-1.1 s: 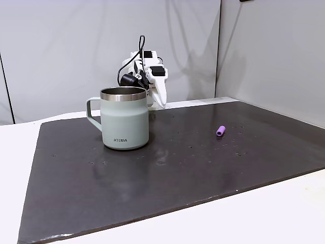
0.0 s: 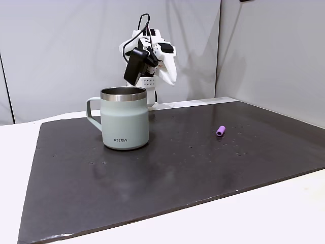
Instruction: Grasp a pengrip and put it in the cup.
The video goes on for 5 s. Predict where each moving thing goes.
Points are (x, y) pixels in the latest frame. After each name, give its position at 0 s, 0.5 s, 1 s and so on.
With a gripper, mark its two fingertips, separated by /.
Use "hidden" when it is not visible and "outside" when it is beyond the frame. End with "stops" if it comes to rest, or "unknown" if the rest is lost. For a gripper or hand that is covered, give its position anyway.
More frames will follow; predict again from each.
purple pen grip: (221, 131) (221, 131) (221, 131) (221, 131) (221, 131) (221, 131) (221, 131) (216, 116) (211, 96) (176, 70) (134, 63)
white robot gripper: (175, 83)/(173, 85) (188, 80)/(186, 82) (212, 89)/(209, 92) (228, 104)/(217, 104) (235, 122)/(215, 119) (231, 133)/(212, 128) (231, 135)/(213, 132) (225, 119)/(211, 116) (216, 98)/(208, 96) (178, 72)/(173, 71) (135, 64)/(134, 65)

